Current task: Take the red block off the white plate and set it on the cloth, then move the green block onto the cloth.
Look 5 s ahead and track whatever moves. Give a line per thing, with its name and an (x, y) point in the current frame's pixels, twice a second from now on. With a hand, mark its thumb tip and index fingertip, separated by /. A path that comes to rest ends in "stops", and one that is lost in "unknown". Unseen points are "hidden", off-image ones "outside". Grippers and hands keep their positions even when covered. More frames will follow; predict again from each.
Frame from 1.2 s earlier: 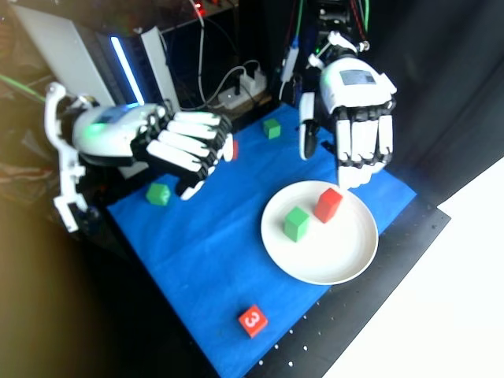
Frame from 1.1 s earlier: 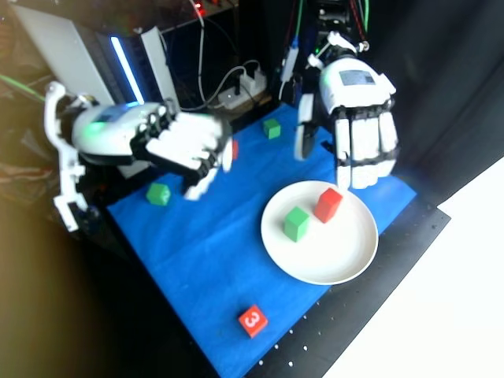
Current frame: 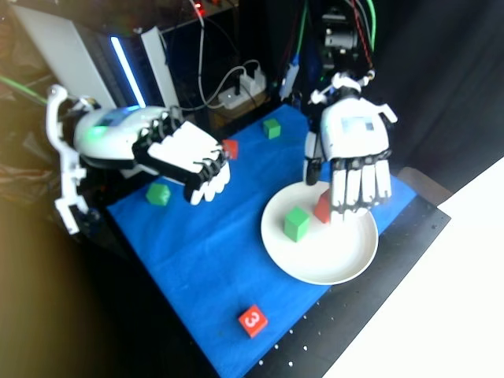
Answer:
red rectangular block: (328, 205) (325, 201) (316, 178) (306, 150) (276, 133) (265, 137) (261, 143) stops
left robot hand: (175, 176)/(226, 180) (175, 176)/(229, 181) (175, 177)/(228, 181) (175, 177)/(226, 181) (176, 176)/(229, 180) (175, 175)/(226, 180) (174, 177)/(229, 179) (212, 193)/(263, 191) (262, 205)/(301, 201) (284, 211)/(320, 209) (293, 217)/(327, 219)
right robot hand: (310, 183)/(337, 220) (318, 190)/(339, 215) (309, 166)/(325, 189) (298, 135)/(308, 155) (267, 125)/(273, 136) (255, 125)/(264, 143) (250, 118)/(276, 144) (286, 112)/(327, 130) (304, 111)/(348, 125) stops

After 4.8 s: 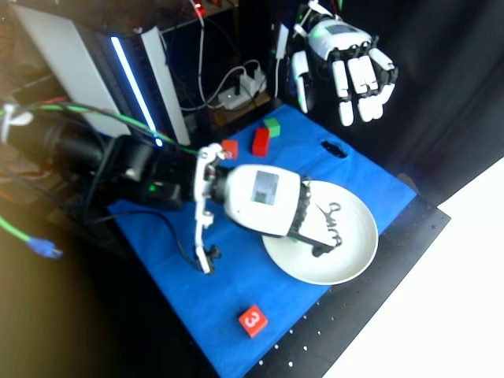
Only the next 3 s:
left robot hand: (293, 215)/(328, 213) (293, 218)/(324, 224) (289, 217)/(311, 222) (278, 209)/(301, 210) (238, 181)/(270, 192) (206, 173)/(236, 180) (186, 182)/(213, 186)
right robot hand: (305, 111)/(347, 124) (306, 112)/(343, 124) (309, 110)/(344, 123) (311, 111)/(347, 124) (312, 110)/(347, 122) (311, 107)/(345, 119) (312, 104)/(346, 114)

